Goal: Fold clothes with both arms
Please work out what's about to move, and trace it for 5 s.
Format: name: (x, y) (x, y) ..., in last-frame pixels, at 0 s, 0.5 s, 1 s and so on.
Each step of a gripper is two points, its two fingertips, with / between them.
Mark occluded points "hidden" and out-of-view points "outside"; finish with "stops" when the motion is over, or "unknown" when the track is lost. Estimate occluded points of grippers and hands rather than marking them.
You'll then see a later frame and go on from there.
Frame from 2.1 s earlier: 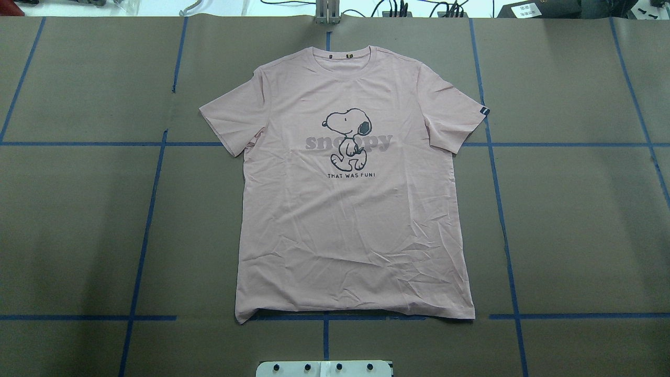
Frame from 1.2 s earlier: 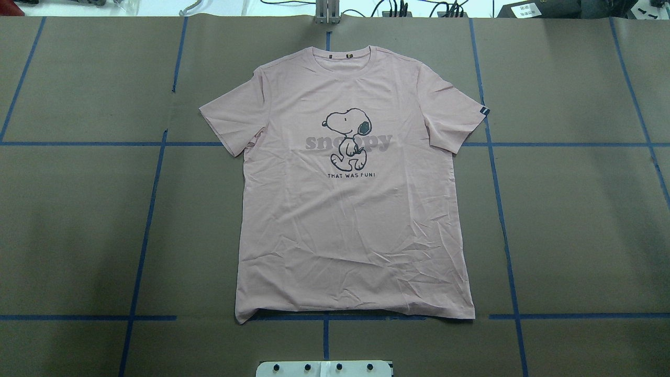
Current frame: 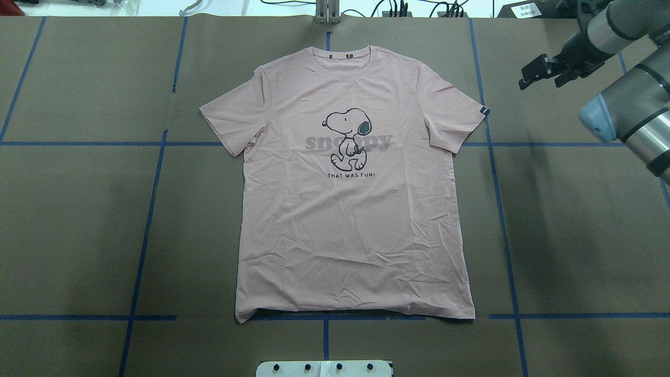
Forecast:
robot's left gripper: outside outside outside outside outside outside outside outside outside outside/(1, 59) (84, 70)/(124, 70)
robot's right gripper: (521, 88)/(554, 85) (483, 104)/(515, 101) (475, 113)/(507, 110) (470, 116)/(500, 113) (472, 115)/(495, 113) (476, 111)/(481, 110) (461, 98)/(462, 98) (414, 93)/(415, 93) (390, 90)/(392, 90) (374, 86)/(398, 86) (380, 87)/(419, 92)

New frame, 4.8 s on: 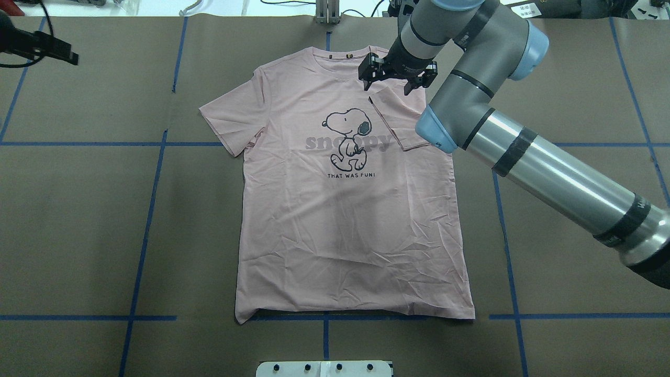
robot's left gripper: (33, 58)/(73, 63) (148, 89)/(186, 83) (183, 103)/(217, 96) (192, 110)/(225, 104) (197, 112)/(225, 108) (204, 112)/(223, 109) (217, 103)/(217, 103) (241, 83)/(241, 83) (287, 90)/(287, 89) (300, 97)/(306, 95) (279, 109)/(309, 100)
robot's right gripper: (367, 88)/(404, 92) (418, 85)/(460, 91) (458, 72)/(500, 77) (462, 69)/(504, 74) (462, 69)/(504, 74) (462, 69)/(504, 75) (463, 70)/(505, 76) (465, 73)/(507, 78) (466, 74)/(508, 79) (466, 74)/(508, 79) (466, 86)/(507, 92)

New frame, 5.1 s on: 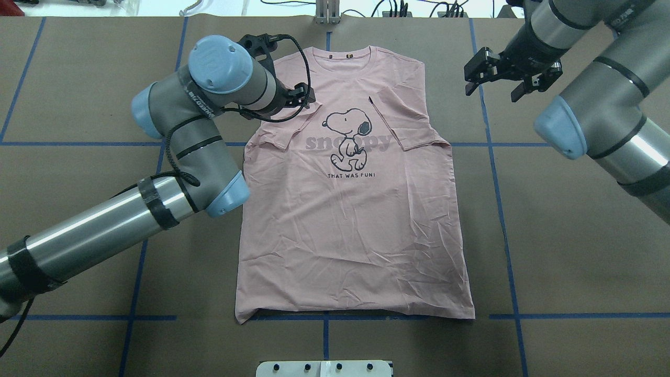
robot's left gripper: (271, 114)/(304, 105) (208, 142)/(247, 136) (177, 158)/(216, 153) (178, 159)/(218, 153) (179, 158)/(219, 152) (180, 157)/(220, 152) (180, 157)/(220, 152) (180, 158)/(219, 153) (202, 215)/(241, 204) (220, 299)/(260, 282) (220, 314)/(258, 297)
robot's right gripper: (468, 95)/(510, 100) (466, 179)/(509, 187) (450, 257)/(490, 265) (447, 288)/(488, 295) (442, 302)/(482, 307) (442, 305)/(479, 310) (451, 309)/(469, 311) (456, 309)/(457, 310) (451, 305)/(452, 305) stops

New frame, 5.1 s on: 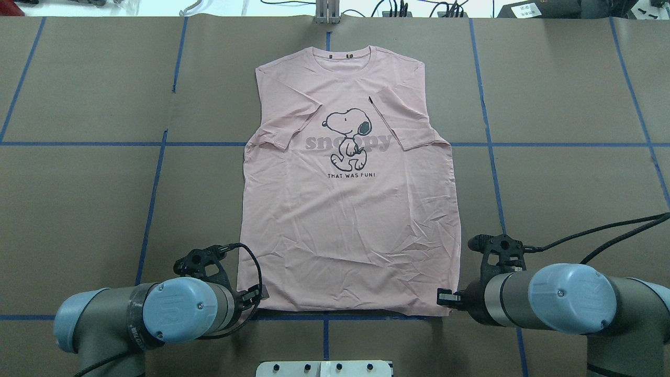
pink Snoopy T-shirt: (349, 187) (349, 187) (349, 187) (346, 197) (340, 215) (338, 219) (337, 213) (335, 191) (330, 166) (331, 159) (332, 156)
robot's left gripper: (220, 314)/(258, 297) (227, 313)/(259, 299) (245, 307)/(248, 305) (247, 306)/(248, 306) (234, 319)/(235, 319) (226, 354)/(227, 354) (225, 322)/(225, 322) (210, 236)/(211, 236) (209, 150)/(210, 150) (216, 117)/(216, 116) (221, 112)/(222, 112)
robot's right gripper: (448, 302)/(449, 302) (448, 300)/(449, 300) (448, 300)/(449, 300) (450, 301)/(451, 301) (454, 319)/(455, 319) (464, 359)/(466, 359) (457, 314)/(458, 314) (446, 206)/(447, 206) (428, 129)/(429, 129) (437, 101)/(437, 101) (434, 95)/(435, 95)

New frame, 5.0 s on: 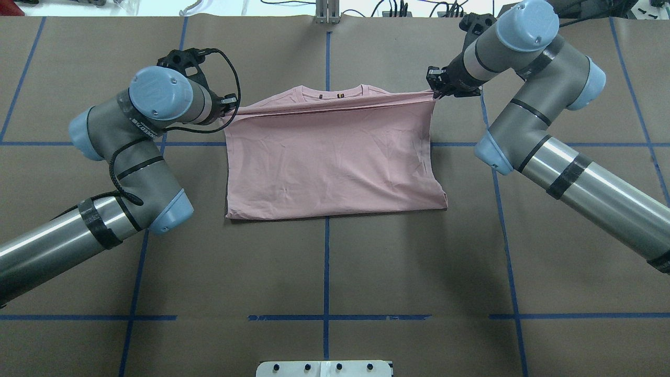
pink Snoopy T-shirt: (332, 156) (333, 155) (333, 155) (333, 155) (333, 155) (333, 155) (333, 155) (333, 155) (333, 156) (353, 185) (372, 214)
robot's left gripper: (220, 113)/(221, 113) (227, 105)/(227, 105) (233, 103)/(233, 103) (227, 107)/(239, 103) (215, 109)/(250, 98) (217, 107)/(252, 95) (219, 109)/(253, 96) (220, 112)/(255, 98) (220, 113)/(254, 100) (222, 113)/(257, 99) (228, 117)/(262, 103)
robot's right gripper: (435, 96)/(436, 96) (427, 90)/(428, 91) (422, 90)/(422, 90) (412, 93)/(424, 96) (406, 103)/(440, 113) (423, 163)/(458, 173) (416, 186)/(451, 193) (417, 187)/(446, 192) (425, 190)/(429, 191) (443, 215)/(444, 215) (462, 299)/(463, 299)

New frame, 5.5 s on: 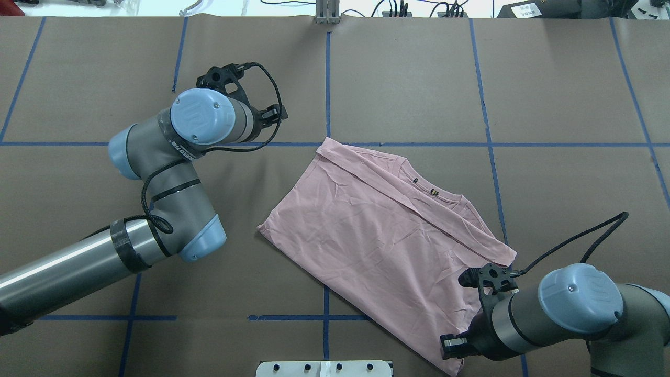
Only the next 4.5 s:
pink Snoopy T-shirt: (392, 243) (392, 243) (392, 243) (392, 243) (392, 243) (386, 240) (367, 233) (347, 212) (336, 193) (334, 175)
robot's left gripper: (243, 134)/(277, 120) (250, 180)/(286, 166) (252, 217)/(288, 202) (254, 228)/(288, 213) (264, 225)/(281, 217) (271, 215)/(273, 215) (257, 186)/(259, 185) (261, 139)/(262, 138) (268, 96)/(270, 95) (287, 76)/(289, 75)
robot's right gripper: (444, 352)/(454, 351) (402, 309)/(440, 309) (393, 269)/(432, 271) (392, 261)/(431, 263) (392, 259)/(431, 262) (392, 259)/(431, 262) (392, 258)/(431, 261) (395, 247)/(434, 251) (390, 243)/(429, 247) (391, 240)/(430, 244)

